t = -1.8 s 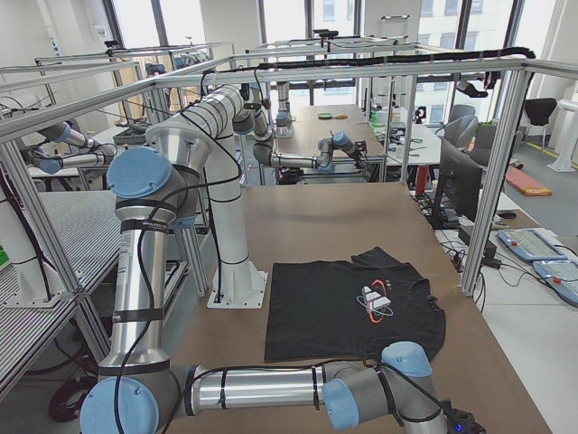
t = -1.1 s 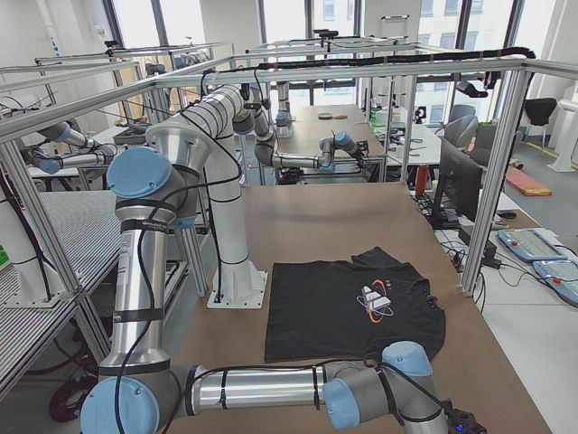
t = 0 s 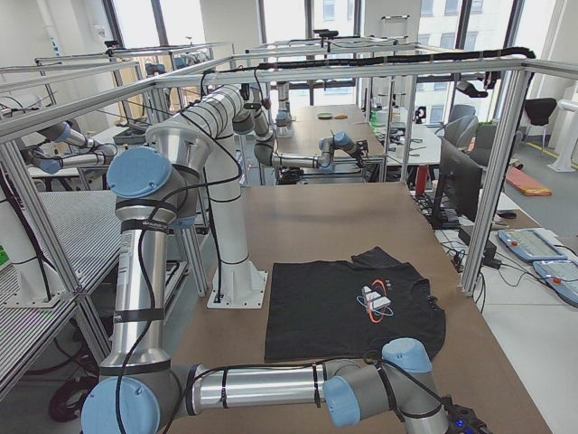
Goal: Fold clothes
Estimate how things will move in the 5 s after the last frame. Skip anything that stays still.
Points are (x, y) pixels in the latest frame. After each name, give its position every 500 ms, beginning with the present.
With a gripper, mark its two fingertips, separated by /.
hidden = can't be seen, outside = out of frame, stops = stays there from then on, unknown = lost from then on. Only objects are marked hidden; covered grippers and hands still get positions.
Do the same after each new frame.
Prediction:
left gripper: (365, 181)/(368, 180) (365, 181)/(368, 181) (370, 186)/(373, 185) (379, 194)/(381, 193) (381, 203)/(384, 203) (384, 213)/(387, 213) (391, 224)/(393, 222) (396, 231)/(398, 229) stops
right gripper: outside outside outside outside outside (452, 432)/(459, 429) (433, 415)/(439, 412) (419, 402)/(425, 399) (415, 399)/(422, 396) (411, 396)/(418, 393) (408, 386)/(413, 384)

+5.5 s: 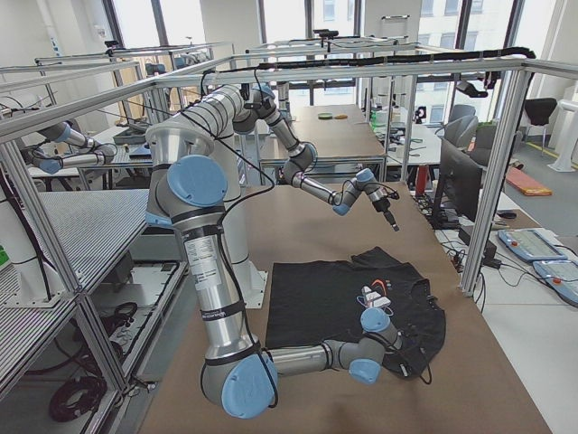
left gripper: (396, 231)/(398, 229) (396, 230)/(399, 228) (396, 230)/(399, 228) (397, 230)/(400, 228) (397, 230)/(400, 228) (397, 231)/(399, 230) (392, 237)/(394, 235) (387, 242)/(389, 240) (381, 247)/(384, 245) (378, 249)/(380, 247) (377, 250)/(380, 247)
right gripper: (405, 376)/(408, 374) (402, 346)/(405, 344) (399, 315)/(402, 313) (395, 303)/(399, 301) (394, 303)/(398, 300) (396, 304)/(401, 300) (396, 308)/(401, 305) (396, 313)/(402, 309) (397, 317)/(402, 313) stops

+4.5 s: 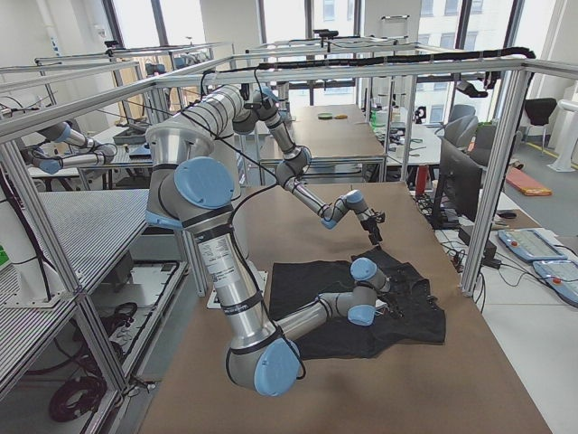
left gripper: (377, 250)/(380, 247) (377, 250)/(380, 247) (376, 250)/(379, 248) (376, 250)/(378, 248) (376, 247)/(378, 246) (376, 244)/(378, 243) (385, 259)/(388, 257) (391, 265)/(393, 262) (393, 264)/(396, 261) (396, 263)/(398, 260) (377, 259)/(380, 257)
right gripper: (397, 318)/(403, 315) (397, 319)/(403, 315) (397, 319)/(403, 315) (397, 319)/(403, 316) (397, 320)/(403, 317) (397, 321)/(403, 317) (395, 324)/(401, 321) (395, 325)/(400, 322) (395, 325)/(401, 322) (396, 325)/(401, 322) (371, 326)/(377, 323)

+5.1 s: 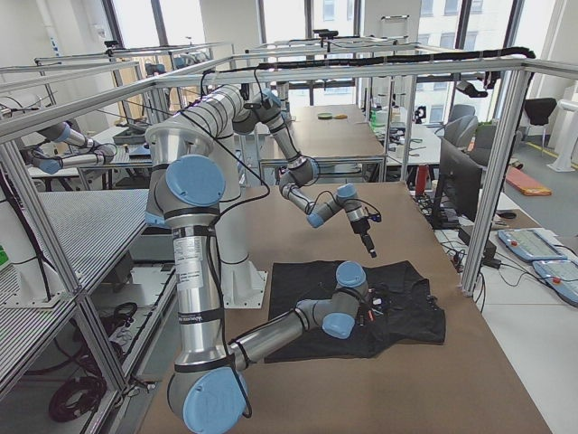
left gripper: (373, 258)/(376, 256) (350, 253)/(353, 252) (340, 254)/(342, 253) (333, 255)/(336, 253) (332, 255)/(335, 254) (331, 255)/(334, 254) (330, 255)/(333, 254) (330, 255)/(332, 254) (309, 257)/(312, 256) (285, 259)/(288, 258) (281, 262)/(284, 260)
right gripper: (365, 326)/(371, 324) (343, 331)/(349, 328) (318, 342)/(324, 340) (299, 350)/(305, 348) (289, 353)/(295, 351) (279, 356)/(285, 354) (274, 357)/(279, 355) (274, 355)/(277, 354) (276, 351)/(279, 349) (278, 346)/(282, 345) (278, 345)/(282, 343)

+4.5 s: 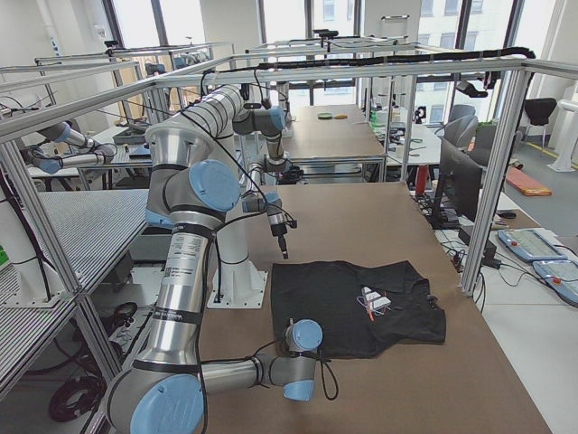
black printed T-shirt: (352, 308) (352, 308) (352, 308) (352, 308) (352, 308) (351, 308) (349, 306) (331, 299) (326, 296) (337, 297) (348, 297)
left gripper: (284, 259)/(287, 258) (281, 262)/(284, 260) (277, 264)/(280, 262) (274, 267)/(277, 265) (275, 263)/(277, 262) (276, 259)/(279, 258) (275, 251)/(278, 250) (264, 232)/(267, 232) (269, 222)/(272, 222) (288, 220)/(291, 220) (309, 222)/(312, 221)
right gripper: (278, 346)/(282, 344) (278, 345)/(282, 343) (278, 343)/(282, 341) (278, 341)/(282, 339) (278, 340)/(281, 338) (277, 339)/(281, 338) (273, 332)/(277, 331) (260, 318)/(263, 317) (269, 308)/(273, 306) (298, 302)/(302, 301) (337, 305)/(341, 303)

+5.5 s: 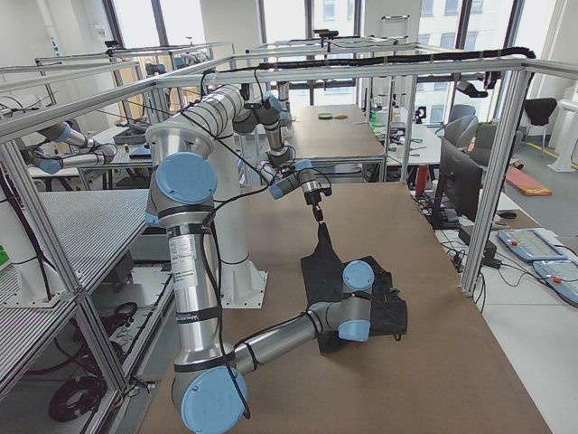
black printed T-shirt: (350, 297) (352, 297) (355, 297) (357, 297) (358, 297) (359, 296) (359, 296) (360, 297) (363, 300) stops
left gripper: (320, 223)/(322, 222) (333, 227)/(336, 226) (347, 230)/(349, 229) (354, 231)/(356, 229) (361, 232)/(363, 230) (366, 232)/(368, 230) (365, 229)/(368, 227) (365, 230)/(370, 228) (366, 229)/(372, 229) (368, 228)/(375, 230) (369, 227)/(377, 228)
right gripper: (354, 305)/(358, 303) (364, 311)/(368, 310) (374, 318)/(378, 316) (384, 324)/(387, 323) (394, 331)/(397, 329) (400, 333)/(404, 332) (397, 325)/(401, 323) (394, 327)/(401, 323) (391, 328)/(398, 324) (375, 332)/(382, 328) (354, 332)/(361, 328)

